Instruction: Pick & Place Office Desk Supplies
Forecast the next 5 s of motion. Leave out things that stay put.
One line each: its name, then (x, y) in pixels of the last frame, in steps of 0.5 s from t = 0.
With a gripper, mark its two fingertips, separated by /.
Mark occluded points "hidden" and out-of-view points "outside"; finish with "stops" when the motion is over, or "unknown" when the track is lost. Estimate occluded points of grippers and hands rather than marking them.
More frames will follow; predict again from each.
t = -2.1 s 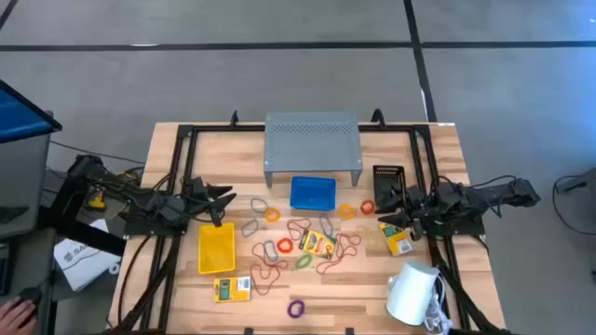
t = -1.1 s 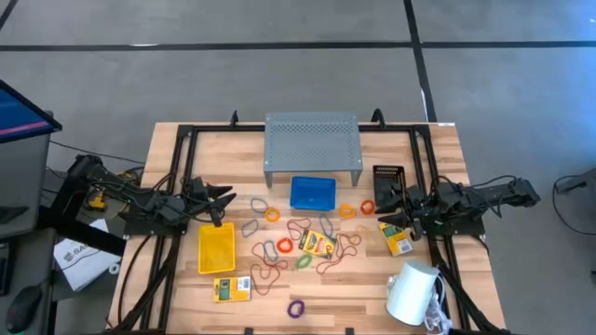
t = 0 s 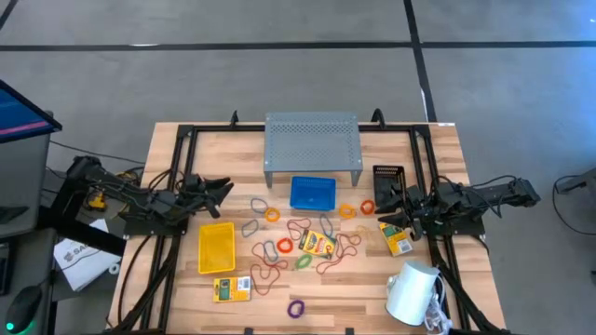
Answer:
robot's left gripper: (231, 179)/(234, 184) (231, 178)/(233, 181) (228, 173)/(229, 175) (232, 178)/(233, 178) (238, 178)/(237, 182) (251, 191)/(252, 199) stops
robot's right gripper: (377, 219)/(375, 213) (377, 219)/(375, 213) (377, 219)/(375, 213) (380, 216)/(376, 210) (382, 206)/(381, 203) (363, 226)/(363, 226) (358, 239)/(358, 235) (359, 239)/(359, 230) (358, 233)/(358, 228) (365, 236)/(364, 226) (360, 236)/(360, 229)

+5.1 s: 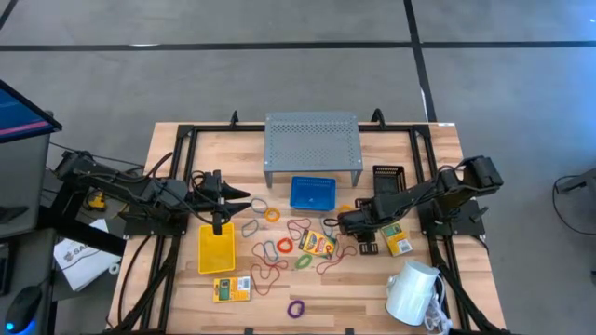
yellow rubber band: hidden hidden hidden (362, 227) (370, 208) (381, 191) (390, 189) (393, 185) (389, 184) stops
robot's right gripper: (360, 236)/(360, 230) (361, 233)/(361, 232) (362, 232)/(362, 232) (358, 221)/(358, 221) (370, 200)/(370, 200) (390, 184)/(390, 184) (398, 179)/(398, 179) (399, 177)/(399, 177) (394, 184)/(395, 184) (391, 187)/(400, 183) (390, 191)/(399, 187)

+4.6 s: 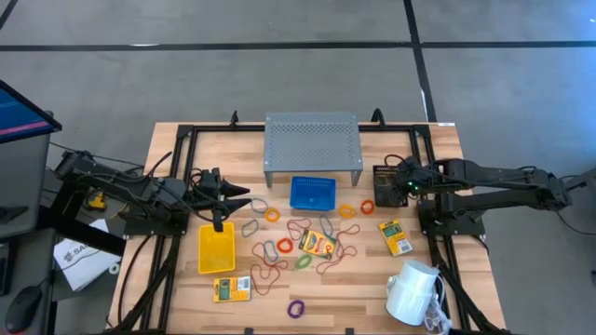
robot's right gripper: (391, 188)/(401, 182) (389, 201)/(398, 198) (390, 219)/(399, 215) (396, 226)/(402, 223) (387, 226)/(397, 221) (387, 225)/(396, 220) (387, 224)/(396, 219) (390, 222)/(399, 218) (389, 223)/(398, 219) (392, 225)/(401, 221) (393, 226)/(402, 222)

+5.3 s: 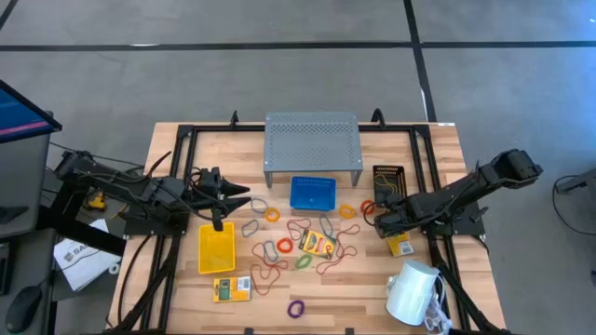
yellow crayon box: (397, 238) (395, 239) (389, 239) (383, 239) (371, 234) (353, 218) (337, 199) (319, 197) (313, 198) (315, 197) (319, 195)
robot's right gripper: (393, 226)/(402, 222) (394, 226)/(397, 224) (393, 225)/(393, 225) (386, 225)/(386, 225) (368, 218)/(368, 218) (353, 197)/(353, 197) (334, 181)/(334, 181) (311, 180)/(311, 180) (304, 186)/(304, 186) stops

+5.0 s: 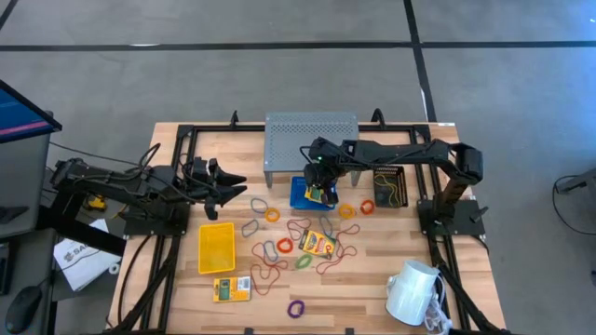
robot's left gripper: (247, 179)/(247, 187) (247, 179)/(247, 187) (247, 179)/(247, 187) (247, 179)/(247, 187) (247, 179)/(247, 187) (248, 186)/(247, 194) (255, 210)/(253, 215) (264, 217)/(263, 226) (269, 215)/(268, 224) (270, 216)/(269, 225) (271, 218)/(270, 229)
robot's right gripper: (308, 186)/(308, 186) (304, 187)/(304, 187) (305, 188)/(305, 188) (306, 189)/(306, 188) (307, 192)/(306, 186) (300, 193)/(299, 185) (323, 174)/(324, 166) (376, 165)/(379, 160) (373, 184)/(375, 180) (383, 200)/(383, 195) (384, 202)/(384, 197)

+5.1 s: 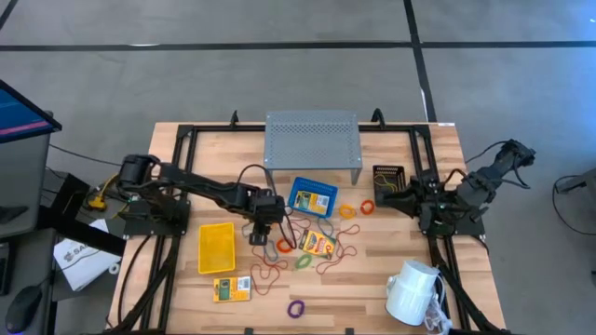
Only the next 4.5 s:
robot's left gripper: (270, 218)/(269, 228) (273, 210)/(273, 220) (273, 214)/(273, 224) (271, 215)/(272, 225) (270, 219)/(270, 224) (269, 223)/(269, 224) (264, 212)/(264, 212) (228, 237)/(228, 237) (217, 250)/(217, 250) (219, 258)/(219, 258)
robot's right gripper: (385, 201)/(384, 197) (385, 200)/(384, 196) (386, 200)/(384, 195) (386, 200)/(385, 195) (386, 198)/(385, 194) (386, 197)/(385, 192) (386, 197)/(385, 192) (385, 192)/(384, 187) (385, 188)/(384, 183) (381, 191)/(381, 186)

